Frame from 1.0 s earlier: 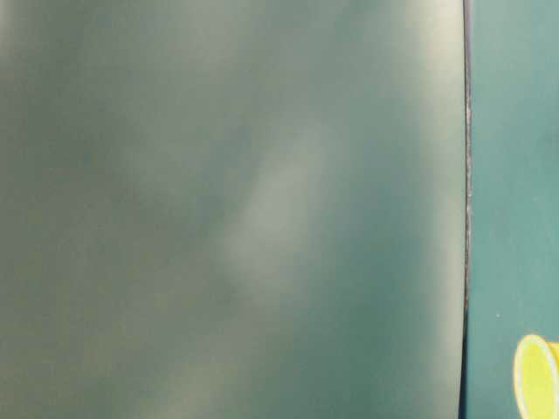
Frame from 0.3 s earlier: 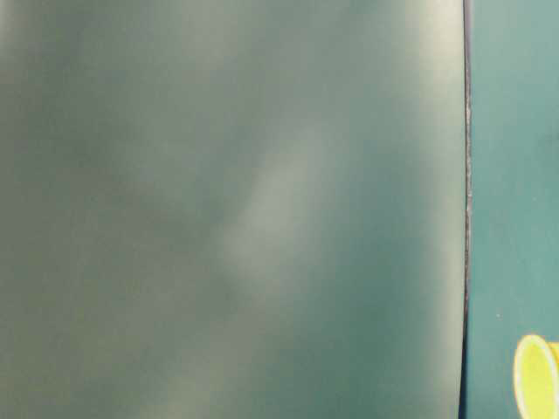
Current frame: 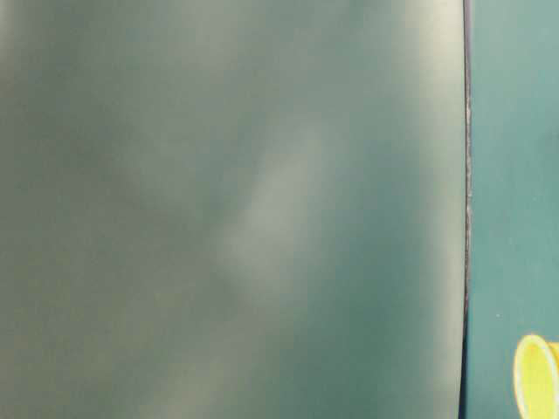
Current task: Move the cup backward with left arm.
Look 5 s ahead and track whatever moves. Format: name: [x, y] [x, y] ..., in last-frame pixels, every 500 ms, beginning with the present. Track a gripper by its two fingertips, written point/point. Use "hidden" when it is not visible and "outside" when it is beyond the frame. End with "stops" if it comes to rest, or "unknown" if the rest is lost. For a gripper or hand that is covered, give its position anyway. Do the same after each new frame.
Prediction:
yellow-orange plastic cup: [542, 379] [542, 379] [542, 379] [542, 376] [542, 373] [541, 371] [540, 363] [519, 347] [494, 326] [470, 313] [445, 317]
black robot gripper: outside outside outside outside [543, 381]/[557, 414] [541, 369]/[557, 395] [540, 360]/[557, 382] [517, 338]/[540, 344] [492, 315]/[511, 309] [471, 302]/[482, 295] [447, 305]/[452, 298]

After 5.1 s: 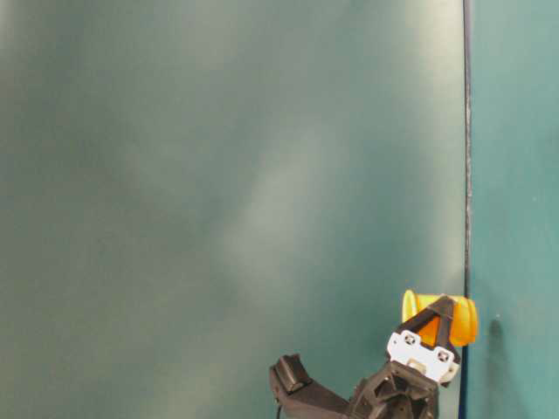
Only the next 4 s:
yellow-orange plastic cup: [440, 319] [435, 323] [433, 325] stops
black robot gripper: [443, 306]/[447, 299] [438, 311]/[442, 304] [437, 312]/[441, 305] stops

